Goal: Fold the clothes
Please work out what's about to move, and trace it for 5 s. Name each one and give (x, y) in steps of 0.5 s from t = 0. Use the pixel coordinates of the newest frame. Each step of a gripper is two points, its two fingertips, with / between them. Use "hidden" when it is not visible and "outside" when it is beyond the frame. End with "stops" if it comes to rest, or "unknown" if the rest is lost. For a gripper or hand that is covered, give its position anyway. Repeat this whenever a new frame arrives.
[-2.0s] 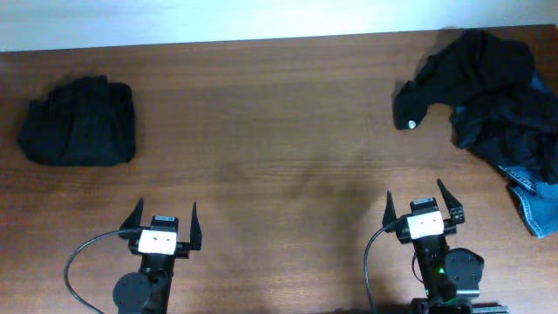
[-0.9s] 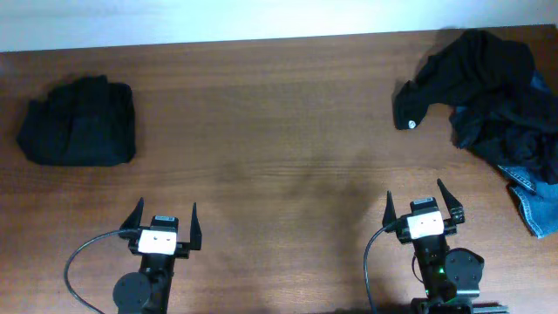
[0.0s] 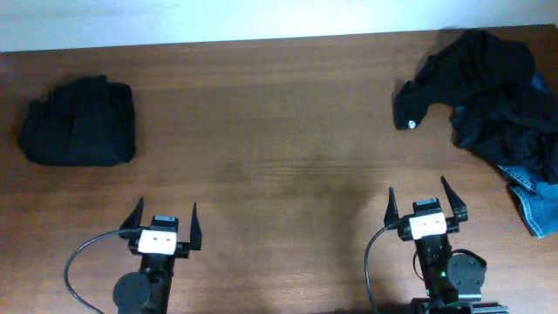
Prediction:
black leggings with red waistband: (518, 126) (518, 126) (518, 126) (518, 126) (518, 126) (518, 126) (518, 126) (518, 126) (520, 122) (500, 99) (455, 93)
robot's left gripper: (145, 201)/(192, 203) (152, 195)/(198, 199) (173, 139)/(214, 144) (188, 120)/(225, 122) (192, 113)/(234, 112) (194, 118)/(235, 117) (194, 119)/(234, 118) (194, 119)/(234, 118) (194, 119)/(235, 118) (187, 116)/(229, 115) (135, 115)/(178, 106)
robot's right gripper: (393, 188)/(442, 177) (393, 183)/(443, 174) (392, 140)/(440, 130) (381, 122)/(423, 117) (480, 81)/(523, 102) (505, 72)/(548, 92) (507, 84)/(543, 101) (517, 101)/(534, 110) (524, 93)/(524, 93) (472, 41)/(472, 41) (357, 35)/(358, 35)

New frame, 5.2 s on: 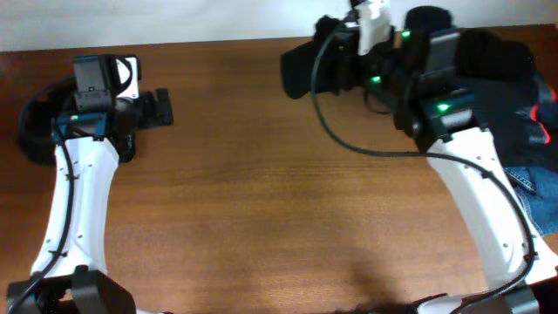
black leggings with red waistband: (436, 94) (346, 116) (338, 125) (332, 131) (329, 132) (326, 133) (326, 133) (325, 133) (307, 118) (286, 99) (298, 101)
robot's left gripper: (121, 115)/(165, 103) (95, 117)/(139, 101) (89, 120)/(135, 104) (83, 123)/(128, 105) (149, 113)/(191, 105) (180, 131)/(218, 126) (173, 131)/(212, 126) (168, 130)/(208, 125) (134, 129)/(174, 119) (119, 126)/(161, 114) (180, 128)/(202, 123)
robot's right gripper: (320, 37)/(320, 37) (254, 56)/(254, 56) (222, 68)/(222, 68) (222, 76)/(257, 57) (394, 89)/(433, 98) (431, 114)/(458, 124) (429, 123)/(446, 129) (428, 112)/(429, 112) (377, 68)/(377, 68) outside (362, 11)/(362, 11)

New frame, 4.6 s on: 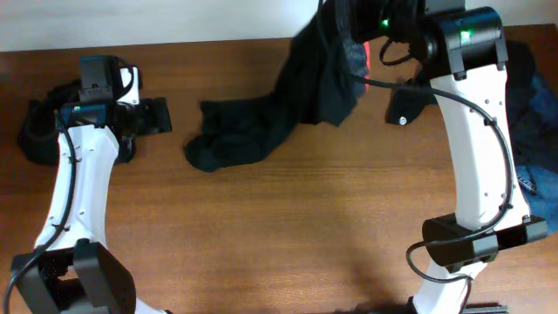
black leggings with red waistband: (290, 99) (300, 102) (305, 103) (308, 100) (295, 99) (272, 117) (249, 136) (226, 155) (237, 142) (248, 129) (260, 115)
robot's left gripper: (126, 128)/(166, 116) (187, 130)/(210, 126) (204, 147)/(210, 146) (204, 132)/(204, 132) (139, 65)/(139, 65) (83, 48)/(83, 48) (34, 69)/(34, 69) (7, 78)/(7, 78) outside (34, 70)/(34, 70) (99, 72)/(99, 72)
robot's right gripper: (352, 4)/(352, 4) (363, 12)/(363, 12) (367, 12)/(368, 11) (379, 16)/(379, 16) (389, 24)/(389, 23) (423, 31)/(423, 31) (410, 75)/(411, 75) (299, 88)/(299, 88) (194, 75)/(194, 74) (384, 15)/(384, 15) (373, 47)/(374, 47)

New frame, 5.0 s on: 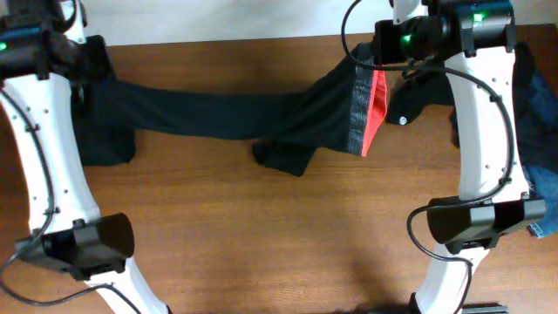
black leggings with red waistband: (260, 115) (279, 111) (283, 115) (285, 116) (285, 116) (285, 116) (285, 116) (285, 116) (279, 117) (269, 125) (265, 130)
robot's left gripper: (99, 72)/(99, 72) (126, 73)/(126, 73) (106, 73)/(150, 59) (189, 93)/(227, 92) (232, 137)/(262, 138) (242, 146)/(264, 147) (247, 146)/(262, 145) (258, 149)/(258, 149) (222, 126)/(222, 126) (189, 149)/(192, 149) (178, 123)/(210, 119)
robot's right gripper: (373, 47)/(374, 47) (389, 38)/(389, 38) (369, 29)/(410, 26) (372, 52)/(414, 50) (374, 53)/(416, 52) (374, 54)/(416, 53) (374, 54)/(416, 53) (374, 54)/(416, 53) (374, 58)/(416, 57) (374, 62)/(415, 61) (361, 91)/(385, 92)

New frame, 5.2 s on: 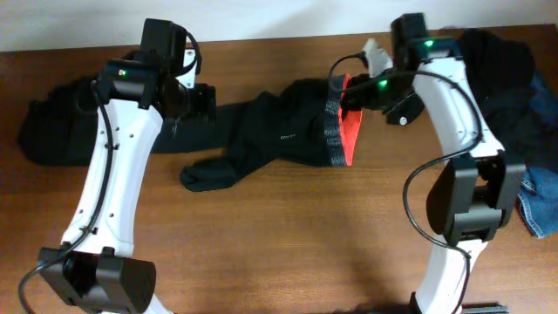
black leggings with red waistband: (265, 130) (265, 130) (265, 130) (272, 125) (278, 119) (291, 116) (311, 116) (321, 113) (327, 109) (325, 109) (322, 108)
robot's left gripper: (179, 115)/(211, 110) (179, 113)/(211, 108) (179, 113)/(211, 108) (179, 110)/(211, 105) (180, 108)/(212, 103) (199, 108)/(230, 105) (201, 118)/(231, 116) (222, 128)/(244, 129) (233, 126)/(253, 131) (242, 126)/(261, 132) (257, 130)/(275, 139)
robot's right gripper: (338, 107)/(360, 106) (328, 124)/(348, 124) (329, 127)/(343, 127) (337, 127)/(337, 127) (355, 47)/(355, 47) (362, 47)/(362, 47) (381, 38)/(381, 38) (386, 27)/(386, 26) (393, 17)/(393, 17) (392, 22)/(392, 22) (391, 22)/(391, 22)

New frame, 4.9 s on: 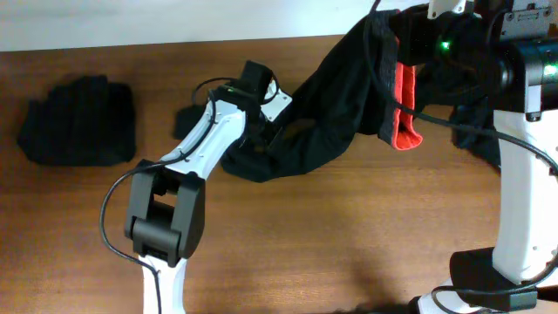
black leggings with red waistband: (323, 109) (318, 104) (311, 100) (299, 99) (293, 108) (285, 105) (296, 132) (308, 174) (306, 154) (293, 131) (295, 123)
robot's left gripper: (260, 131)/(278, 140) (247, 129)/(248, 129) (188, 99)/(188, 99) (138, 77)/(138, 77) (108, 82)/(108, 82) (130, 78)/(130, 78) (91, 95)/(91, 95) (65, 133)/(65, 133) (105, 106)/(105, 106) (141, 81)/(141, 81) (160, 78)/(160, 78)
robot's right gripper: (391, 22)/(391, 22) (391, 23)/(391, 23) (391, 25)/(391, 25) (401, 30)/(401, 30) (441, 51)/(441, 52) (411, 54)/(412, 54) (454, 78)/(454, 78) (498, 138)/(499, 138) (460, 108)/(460, 108) (396, 71)/(397, 71) (383, 51)/(383, 51)

